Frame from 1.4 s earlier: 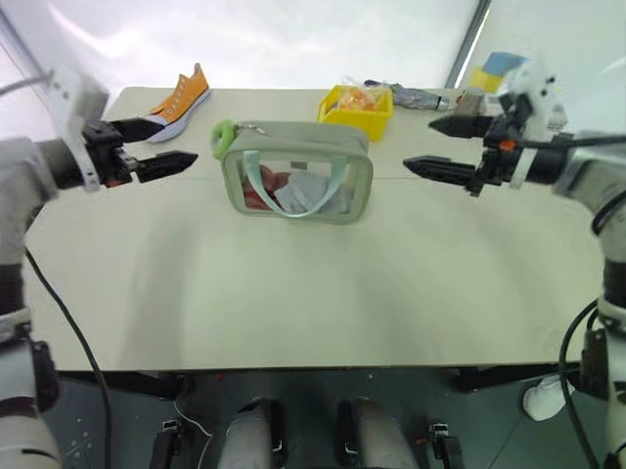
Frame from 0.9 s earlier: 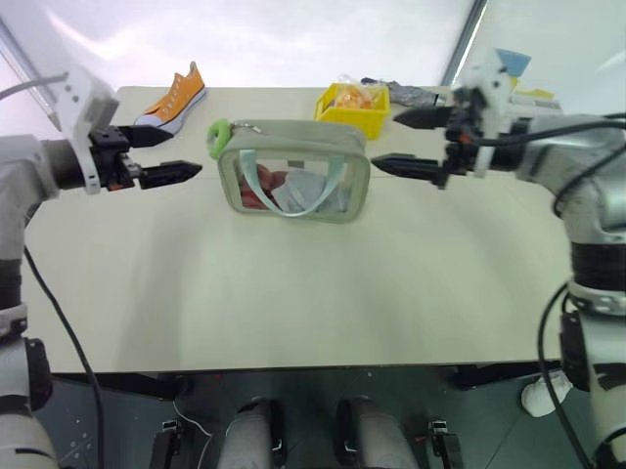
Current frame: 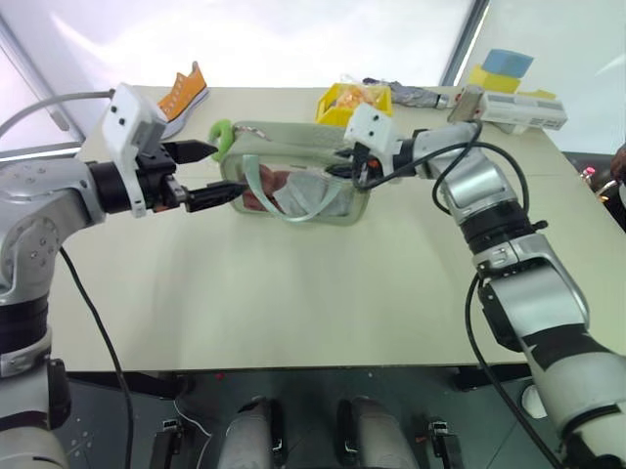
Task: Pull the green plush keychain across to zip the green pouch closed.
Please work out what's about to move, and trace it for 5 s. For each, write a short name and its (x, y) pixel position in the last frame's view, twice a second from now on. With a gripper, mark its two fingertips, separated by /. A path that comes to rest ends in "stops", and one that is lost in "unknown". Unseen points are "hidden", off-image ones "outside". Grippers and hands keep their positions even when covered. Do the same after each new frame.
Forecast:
green pouch with clear window: (295, 172) (296, 205) (299, 211) stops
green plush keychain: (221, 140) (212, 177) (211, 185) (209, 184) (209, 185) (209, 188) (213, 187) (218, 167) (264, 167) (287, 167) (288, 168)
left gripper: (219, 149)/(248, 187) (177, 133)/(212, 167) (149, 145)/(185, 174) (166, 162)/(198, 190) (165, 163)/(195, 191) (173, 161)/(203, 190) (200, 169)/(217, 190) (217, 158)/(220, 166) (254, 143)/(263, 163) (227, 162)/(243, 202) (227, 187)/(236, 202)
right gripper: (334, 152)/(324, 170) (339, 186)/(328, 201) (354, 193)/(350, 221) (357, 200)/(353, 229) (364, 178)/(358, 206) (362, 197)/(354, 211) (361, 201)/(353, 212) (361, 199)/(353, 210) (357, 195)/(350, 206) stops

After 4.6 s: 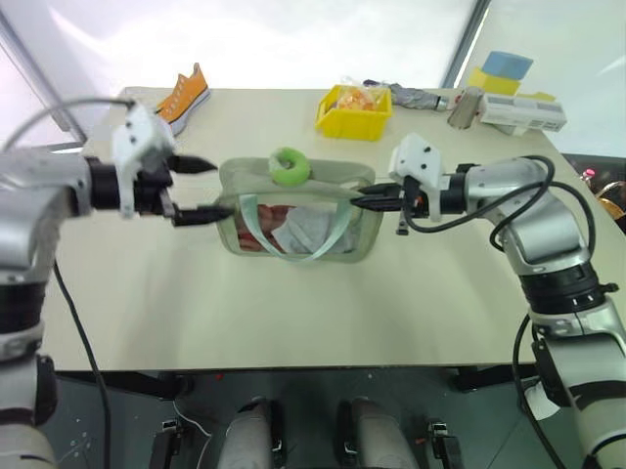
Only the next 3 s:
green plush keychain: (290, 167) (288, 168) (288, 168) (289, 167) (294, 163) (362, 192) hidden
left gripper: (218, 167)/(236, 211) (229, 192)/(236, 199) (230, 193)/(237, 200) stops
right gripper: (356, 191)/(349, 201) (355, 191)/(348, 202) (321, 166)/(316, 195) (286, 160)/(283, 189) (295, 164)/(291, 177) (361, 192)/(358, 201) (380, 224)/(378, 231)

